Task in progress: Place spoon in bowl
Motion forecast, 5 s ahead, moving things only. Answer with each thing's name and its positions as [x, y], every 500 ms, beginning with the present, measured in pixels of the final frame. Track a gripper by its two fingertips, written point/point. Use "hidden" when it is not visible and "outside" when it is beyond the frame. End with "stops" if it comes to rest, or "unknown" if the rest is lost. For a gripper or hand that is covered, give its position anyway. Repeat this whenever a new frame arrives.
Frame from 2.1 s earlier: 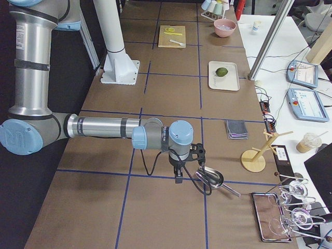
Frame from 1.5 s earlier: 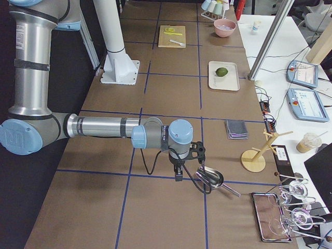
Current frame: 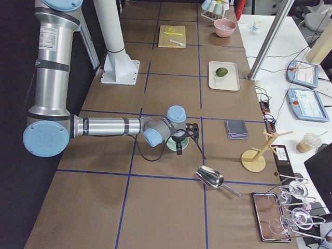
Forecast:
light green bowl: [177, 143] [178, 140] [178, 137] [182, 121] [191, 92] [187, 83] [182, 74] [181, 70] stops
robot's right gripper: [179, 139]/[180, 153] [176, 145]/[176, 153] [176, 148]/[176, 148] [182, 127]/[182, 128] [187, 97]/[187, 97] [182, 78]/[181, 78] [178, 74]/[178, 75] [177, 74]/[177, 75] [184, 66]/[181, 73] [194, 75]/[194, 85] [196, 110]/[201, 123]

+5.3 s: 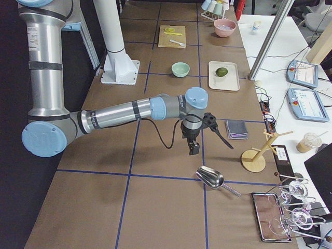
robot's left gripper: outside outside/[188, 4] [187, 21]/[182, 25] [184, 33]/[179, 38] [180, 38]/[175, 43] [179, 40]/[174, 44] [179, 40]/[174, 45] [179, 41]/[174, 45] [178, 44]/[176, 45] stops
robot's right gripper: [185, 138]/[191, 153] [170, 157]/[173, 175] [170, 154]/[173, 172] stops

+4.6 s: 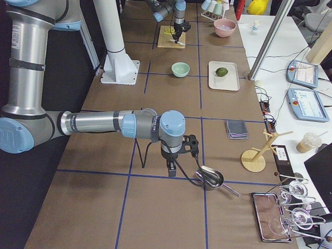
white spoon: [177, 43] [181, 43] [181, 45] [181, 48] [180, 57] [178, 66] [176, 68] stops
robot's left gripper: [177, 43]/[176, 44] [180, 44]/[179, 45] [182, 46]/[181, 46] [181, 47]/[181, 48] [179, 59]/[178, 60] [176, 66]/[176, 67] [177, 63]/[174, 69] [184, 54]/[180, 60] [195, 32]/[191, 37] [197, 13]/[195, 18] [191, 7]/[189, 11]

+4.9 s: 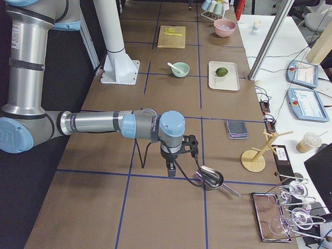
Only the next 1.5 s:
robot's left gripper: [192, 8]/[190, 12] outside/[189, 3] outside outside

